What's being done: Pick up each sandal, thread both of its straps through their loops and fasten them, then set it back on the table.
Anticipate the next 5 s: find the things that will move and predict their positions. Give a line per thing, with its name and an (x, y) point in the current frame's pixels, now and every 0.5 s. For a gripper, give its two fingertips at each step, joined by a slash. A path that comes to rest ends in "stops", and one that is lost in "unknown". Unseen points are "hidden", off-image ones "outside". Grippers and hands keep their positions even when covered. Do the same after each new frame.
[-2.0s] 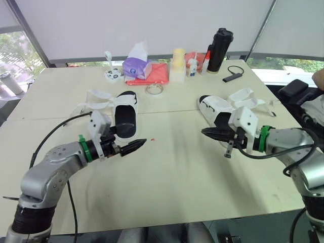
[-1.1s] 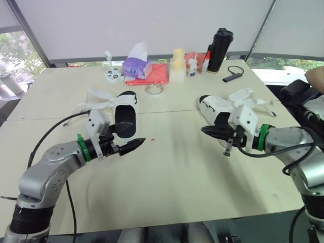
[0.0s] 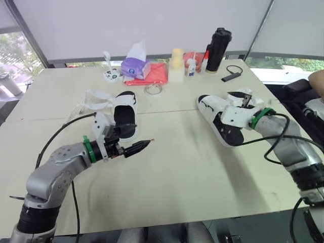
white sandal with black insole: (219, 120) (219, 120) (219, 120) (207, 135) (194, 149) (184, 166) (185, 169) (188, 154) (185, 148) stops
right gripper: (215, 112)/(227, 93) (210, 111)/(220, 98) (208, 107)/(215, 94) (194, 123)/(199, 119) (181, 139)/(183, 144) (170, 162)/(172, 167) (171, 167)/(173, 171) (173, 151)/(176, 156) (171, 145)/(174, 150) (171, 142)/(177, 151) (172, 139)/(181, 151)

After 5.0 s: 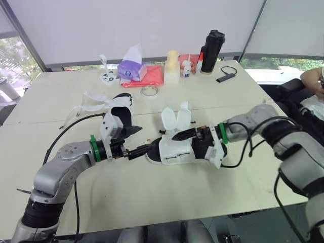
left gripper: (142, 128)/(154, 145) (146, 135)/(153, 146) (149, 142)/(151, 146) (156, 145)/(156, 147) (164, 146)/(164, 149) (171, 147)/(171, 150) stops
right gripper: (172, 139)/(181, 151) (179, 132)/(189, 130) (186, 125)/(196, 108) (188, 122)/(199, 99) (186, 120)/(198, 98) (185, 118)/(197, 100) (185, 113)/(193, 111) (176, 109)/(185, 116) (169, 99)/(179, 109) (174, 85)/(183, 97) (176, 82)/(184, 94)

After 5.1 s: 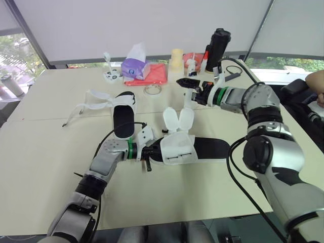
white sandal with black insole: (189, 149) (189, 149) (189, 149) (190, 151) (192, 155) stops
left gripper: (172, 148)/(172, 150) (172, 148)/(172, 151) (172, 149)/(172, 151) (173, 149)/(173, 152) (174, 150)/(174, 153) (173, 154)/(173, 157) (173, 162)/(172, 166) (174, 158)/(174, 160) (176, 157)/(176, 159) stops
right gripper: (176, 82)/(184, 94) (173, 97)/(179, 104) (170, 112)/(175, 113) (172, 138)/(175, 136) (179, 179)/(180, 181) (180, 168)/(186, 188) (196, 164)/(199, 194) (195, 184)/(193, 202) (181, 182)/(176, 188) (173, 188)/(171, 189) (181, 173)/(179, 175)

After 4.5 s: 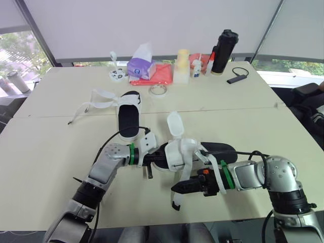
right gripper: (173, 188)/(171, 189) (181, 173)/(179, 175) (187, 157)/(186, 158) (187, 141)/(186, 143) (184, 138)/(183, 140) (185, 144)/(184, 145) (185, 145)/(185, 147) (186, 146)/(186, 148) (187, 158)/(187, 160) (190, 157)/(190, 169) (201, 155)/(207, 174)

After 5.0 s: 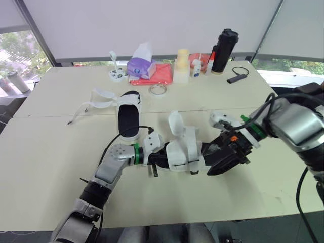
right gripper: (201, 155)/(207, 174) (196, 163)/(196, 178) (191, 170)/(184, 181) (191, 176)/(185, 183) (191, 181)/(188, 185) (192, 192)/(191, 194) (195, 205)/(193, 208) (197, 219)/(196, 223) (191, 205)/(190, 208) (186, 171)/(185, 173) (186, 148)/(183, 150)

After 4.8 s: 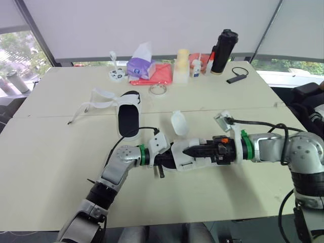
white sandal with black insole: (200, 153) (200, 153) (200, 153) (200, 153) (200, 153) (200, 151) (198, 143) stops
right gripper: (184, 151)/(182, 152) (188, 144)/(183, 148) (192, 138)/(184, 145) (190, 135)/(181, 146) (185, 136)/(178, 148) (184, 135)/(182, 136) (191, 117)/(189, 118) (190, 120)/(188, 120) (189, 122)/(187, 122) (187, 124)/(186, 125) (184, 127)/(182, 128)

